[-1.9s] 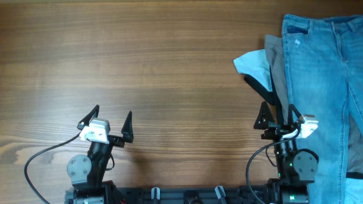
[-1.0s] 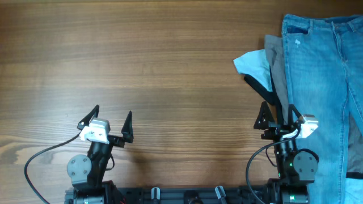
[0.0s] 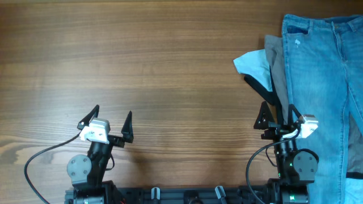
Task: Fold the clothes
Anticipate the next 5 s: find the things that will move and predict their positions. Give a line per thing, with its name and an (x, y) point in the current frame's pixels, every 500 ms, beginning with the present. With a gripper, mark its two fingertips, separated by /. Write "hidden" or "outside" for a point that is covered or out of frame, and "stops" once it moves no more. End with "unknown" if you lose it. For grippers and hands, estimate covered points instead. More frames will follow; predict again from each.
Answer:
robot's left gripper: (99, 106)/(129, 112) (99, 106)/(129, 112) (99, 106)/(129, 112) (99, 106)/(129, 112) (96, 106)/(126, 110) (92, 104)/(123, 108) (102, 103)/(132, 111) (84, 83)/(117, 85) (90, 69)/(119, 66) (92, 61)/(117, 53) (95, 64)/(119, 55)
robot's right gripper: (264, 102)/(289, 105) (264, 102)/(289, 105) (264, 102)/(289, 105) (264, 102)/(289, 105) (266, 102)/(290, 105) (267, 101)/(288, 106) (268, 101)/(287, 106) (268, 69)/(294, 75) (257, 28)/(280, 38) (286, 37)/(302, 47) (290, 48)/(291, 48)

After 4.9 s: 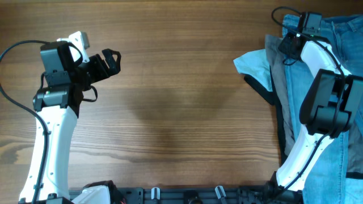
blue jeans: (328, 99) (319, 80) (238, 111) (218, 120) (218, 120) (219, 121) (217, 120) (129, 117) stops
robot's left gripper: (95, 64)/(119, 55) (92, 60)/(117, 51) (0, 54)/(38, 37) (83, 46)/(108, 36) (123, 48)/(146, 47) (133, 56)/(149, 56) (140, 59)/(140, 59) (11, 78)/(23, 68) (129, 61)/(132, 61) (126, 66)/(134, 65) (167, 69)/(169, 69)
robot's right gripper: (289, 48)/(291, 49) (318, 6)/(318, 6) (119, 113)/(137, 96) (251, 15)/(275, 27) (240, 28)/(266, 37) (239, 43)/(265, 50) (242, 46)/(268, 55) (240, 47)/(261, 53) (263, 82)/(266, 84) (264, 89)/(265, 89) (279, 48)/(287, 55)

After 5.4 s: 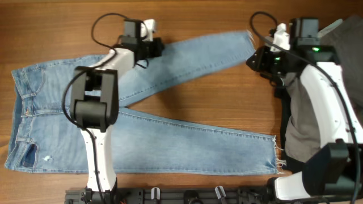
blue jeans: (126, 113) (121, 111) (121, 111) (129, 109) (132, 109) (132, 109) (132, 109) (132, 109) (131, 107) stops
robot's left gripper: (164, 46)/(164, 46) (118, 21)/(136, 16) (163, 37)/(170, 38) (197, 54)/(204, 56) (124, 34)/(137, 34) (99, 54)/(102, 53) (59, 63)/(75, 49) (16, 80)/(32, 65) (22, 53)/(22, 53) (86, 37)/(97, 35) (130, 55)/(142, 57)
robot's right gripper: (247, 62)/(255, 65) (229, 47)/(238, 50) (225, 51)/(237, 55) (240, 54)/(254, 59) (243, 52)/(262, 58) (246, 50)/(262, 61) (237, 52)/(253, 60) (233, 53)/(249, 60) (242, 47)/(253, 54) (243, 42)/(253, 50) (244, 59)/(252, 64)

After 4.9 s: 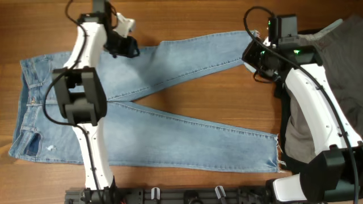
blue jeans: (130, 107) (129, 104) (123, 100) (123, 100) (144, 97) (136, 97) (104, 95) (100, 95) (99, 93) (98, 91) (105, 91)
robot's left gripper: (127, 50)/(137, 52) (113, 44)/(127, 47) (113, 31)/(132, 31) (168, 37)/(175, 39) (198, 54)/(209, 58) (78, 65)/(81, 64) (27, 83)/(29, 81) (25, 40)/(43, 29) (38, 46)/(59, 35) (21, 44)/(48, 29) (18, 64)/(49, 47)
robot's right gripper: (244, 53)/(252, 58) (244, 62)/(252, 67) (239, 48)/(246, 52) (234, 61)/(245, 66) (238, 61)/(251, 66) (239, 61)/(253, 67) (237, 73)/(252, 81) (239, 102)/(246, 106) (251, 72)/(261, 79) (244, 100)/(253, 107) (261, 85)/(262, 85)

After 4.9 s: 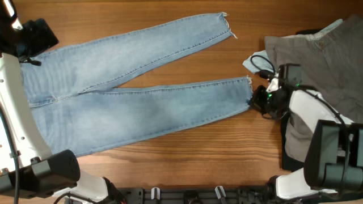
blue jeans: (98, 92) (134, 86) (135, 83) (137, 74) (137, 74) (138, 71) (133, 77) (142, 91) (142, 90) (139, 84) (136, 78)
robot's left gripper: (20, 55)/(50, 38) outside/(9, 106) (54, 131)/(54, 131) (52, 105)/(55, 101) (38, 152)/(42, 140) (40, 135)/(44, 126) (15, 136)/(15, 136) outside (80, 118)/(80, 118) (62, 73)/(62, 73) (28, 127)/(32, 118)
robot's right gripper: (250, 103)/(250, 103) (278, 59)/(278, 59) (277, 58)/(277, 58) (266, 52)/(267, 53) (267, 53)/(267, 53) (267, 55)/(267, 55) (276, 57)/(276, 57) (297, 52)/(298, 52) (287, 37)/(287, 37) (257, 31)/(258, 32) (258, 41)/(259, 42)

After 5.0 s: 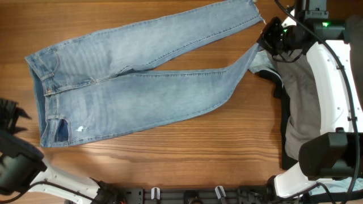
blue jeans: (136, 78) (136, 78) (137, 76) (138, 75) (135, 81) (122, 76) (115, 70) (115, 70) (124, 81) stops
robot's left gripper: (28, 127)/(32, 118) (43, 153)/(47, 136) (47, 141)/(49, 125) (55, 142)/(58, 131) (7, 134)/(8, 133) outside (14, 107)/(30, 84) (37, 98)/(52, 78) (41, 100)/(55, 80) stops
robot's right gripper: (258, 41)/(259, 42) (258, 39)/(259, 41) (258, 39)/(259, 40) (259, 38)/(261, 40) (283, 38)/(284, 38) (271, 7)/(271, 8) (219, 19)/(234, 33) (225, 23)/(236, 31) (249, 63)/(255, 67) (235, 52)/(244, 58) (237, 51)/(237, 52)

